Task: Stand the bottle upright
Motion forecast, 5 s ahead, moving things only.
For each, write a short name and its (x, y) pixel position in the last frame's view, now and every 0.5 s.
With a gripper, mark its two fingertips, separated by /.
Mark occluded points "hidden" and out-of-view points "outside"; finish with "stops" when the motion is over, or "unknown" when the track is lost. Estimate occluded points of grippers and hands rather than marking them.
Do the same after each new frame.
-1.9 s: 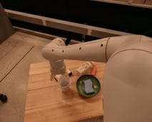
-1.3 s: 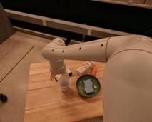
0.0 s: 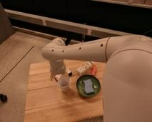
robot's right gripper: (52, 81)/(67, 79) (51, 78)/(66, 76) (59, 58)/(73, 61) (60, 57)/(74, 60) (60, 57)/(73, 60) (77, 51)/(89, 54) (81, 51)/(93, 54) (83, 49)/(94, 53) (85, 48)/(96, 52) (84, 51)/(93, 57) (82, 52)/(91, 58)

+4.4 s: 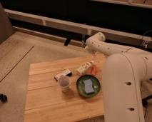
robot's right gripper: (84, 50)/(93, 56) (82, 52)/(91, 58) (87, 53)/(96, 59) (89, 55)/(98, 61) (87, 59)/(96, 64) (85, 60)/(93, 65) (83, 60)/(92, 66) (84, 60)/(93, 66) (84, 61)/(93, 66) (87, 62)/(90, 64) (88, 61)/(89, 61)

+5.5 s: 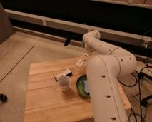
white labeled bottle: (83, 60) (84, 59) (88, 60) (88, 58) (88, 56) (88, 54) (89, 52) (89, 49) (84, 46) (78, 49) (74, 53)
robot's right gripper: (88, 53)/(89, 54) (87, 50)/(88, 51) (87, 50)/(88, 50) (87, 47)/(88, 47) (86, 46)/(87, 46) (83, 43)/(84, 43) (82, 40)/(83, 40) (84, 38)/(85, 38) (80, 34)/(81, 34) (71, 39)/(71, 39) (69, 44)/(69, 44)

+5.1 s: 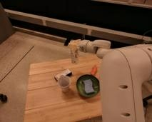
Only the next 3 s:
white labeled bottle: (74, 53) (72, 56) (75, 58) (78, 59) (78, 60) (78, 62) (77, 64)
robot's right gripper: (69, 44)/(69, 44) (67, 46)/(67, 46) (69, 48)/(70, 48) (73, 50)/(73, 50) (72, 50)/(72, 50) (72, 52)/(72, 52) (72, 56)/(72, 55)

